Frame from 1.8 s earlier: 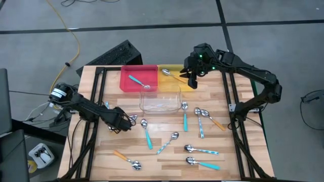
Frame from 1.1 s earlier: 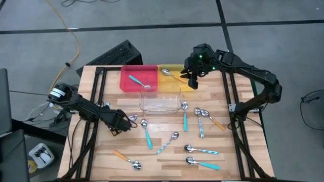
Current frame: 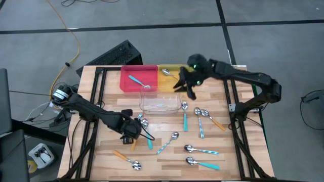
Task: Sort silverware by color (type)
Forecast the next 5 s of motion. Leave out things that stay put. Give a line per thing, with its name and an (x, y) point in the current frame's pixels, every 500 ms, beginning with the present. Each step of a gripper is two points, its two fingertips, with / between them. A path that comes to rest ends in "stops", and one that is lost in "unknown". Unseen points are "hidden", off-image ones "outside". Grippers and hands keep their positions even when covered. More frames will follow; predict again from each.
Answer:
blue and white patterned spoon: (133, 127) (133, 127) (133, 127) (133, 127) (133, 128) (133, 129) (133, 126) (133, 120) (134, 119) (137, 124) (138, 127)
turquoise-handled spoon: (148, 134) (148, 134) (148, 134) (149, 135) (152, 138) (154, 140) stops
robot's left gripper: (133, 127)/(133, 127) (129, 124)/(129, 124) (127, 126)/(128, 131) (129, 126)/(131, 132) (128, 127)/(131, 131) (130, 130)/(130, 130) (132, 128)/(132, 128) (132, 119)/(132, 119) (134, 118)/(134, 118) (138, 128)/(138, 128) (140, 127)/(140, 127)
robot's right gripper: (174, 92)/(173, 89) (167, 109)/(166, 105) (166, 112)/(165, 105) (166, 110)/(165, 104) (166, 111)/(165, 104) (166, 111)/(165, 104) (166, 110)/(165, 104) (162, 107)/(161, 101) (160, 106)/(159, 99) (160, 113)/(159, 105) (161, 118)/(159, 108)

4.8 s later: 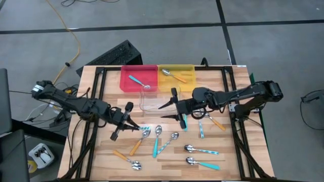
blue and white patterned spoon: (139, 128) (139, 127) (142, 129) (143, 129) (144, 128) (146, 125) (147, 123) (147, 121) (149, 118) (150, 108) (154, 93)
robot's left gripper: (139, 129)/(139, 129) (139, 128)/(139, 128) (142, 131)/(142, 131) (141, 130)/(141, 130) (143, 128)/(143, 128) (144, 125)/(144, 125) (144, 124)/(144, 124) (147, 121)/(145, 123) (144, 113)/(142, 120) (133, 101)/(132, 108) (130, 100)/(130, 107)
robot's right gripper: (161, 117)/(159, 109) (162, 119)/(159, 109) (155, 124)/(151, 115) (149, 132)/(144, 123) (150, 137)/(145, 128) (150, 136)/(145, 127) (146, 127)/(145, 125) (145, 126)/(144, 125) (144, 122)/(143, 120) (144, 109)/(144, 107) (147, 91)/(148, 90)

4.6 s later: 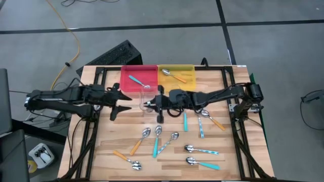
blue and white patterned spoon: (150, 105) (154, 90) (156, 91) (156, 93) (157, 95) (156, 97) (156, 98) (158, 100) (159, 101) stops
robot's left gripper: (132, 100)/(131, 107) (129, 98)/(130, 106) (129, 97)/(129, 105) (129, 97)/(130, 104) (129, 97)/(130, 104) (129, 97)/(129, 105) (129, 97)/(129, 105) (129, 97)/(129, 105) (129, 97)/(129, 105) (129, 97)/(129, 105) (124, 95)/(125, 103)
robot's right gripper: (144, 105)/(144, 104) (150, 91)/(150, 89) (152, 91)/(153, 90) (151, 89)/(152, 88) (151, 94)/(151, 92) (151, 95)/(152, 93) (151, 99)/(152, 97) (151, 98)/(151, 97) (150, 100)/(151, 97) (150, 100)/(151, 95) (162, 89)/(163, 85)

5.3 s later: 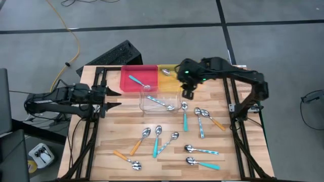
orange-handled spoon: (213, 120) (213, 120) (213, 120) (213, 120) (213, 120) (213, 120) (212, 120) (212, 119) (207, 111) (197, 96) (192, 78)
robot's left gripper: (121, 95)/(122, 103) (123, 98)/(124, 105) (127, 100)/(127, 107) stops
robot's right gripper: (181, 88)/(182, 83) (201, 99)/(203, 96) (210, 112)/(213, 109) (208, 116)/(211, 112) (209, 119)/(213, 114) (210, 121)/(214, 117) (211, 119)/(213, 116) (211, 117)/(212, 116) (205, 111)/(206, 110) (194, 97)/(195, 96) (189, 78)/(190, 77)

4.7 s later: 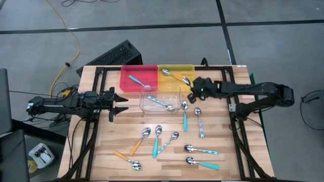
orange-handled spoon: (193, 89) (192, 70) (182, 65) (180, 70) (179, 77) (178, 80) (178, 80) (179, 81) stops
robot's right gripper: (190, 89)/(191, 88) (188, 70)/(189, 69) (179, 66)/(180, 65) (177, 72)/(177, 71) (176, 79)/(177, 78) (176, 82)/(176, 81) (176, 83)/(176, 82) (176, 82)/(178, 80) (177, 73)/(178, 70) (179, 81)/(180, 78) (181, 95)/(182, 91)

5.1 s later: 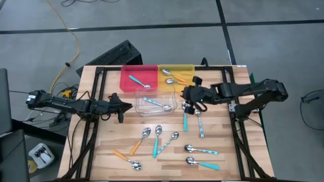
robot's left gripper: (132, 105)/(133, 106) (132, 105)/(132, 105) (132, 105)/(132, 105) (132, 104)/(132, 104) (132, 103)/(132, 103) (133, 102)/(133, 102) (136, 102)/(136, 102) (139, 101)/(139, 101) (141, 106)/(141, 106) (138, 108)/(138, 108) (127, 120)/(127, 120)
robot's right gripper: (180, 96)/(182, 92) (182, 98)/(183, 95) (182, 98)/(183, 95) (181, 98)/(182, 95) (180, 100)/(181, 96) (180, 100)/(181, 96) (180, 100)/(181, 96) (180, 100)/(181, 97) (183, 110)/(184, 106) (192, 120)/(194, 117) (191, 130)/(192, 126)

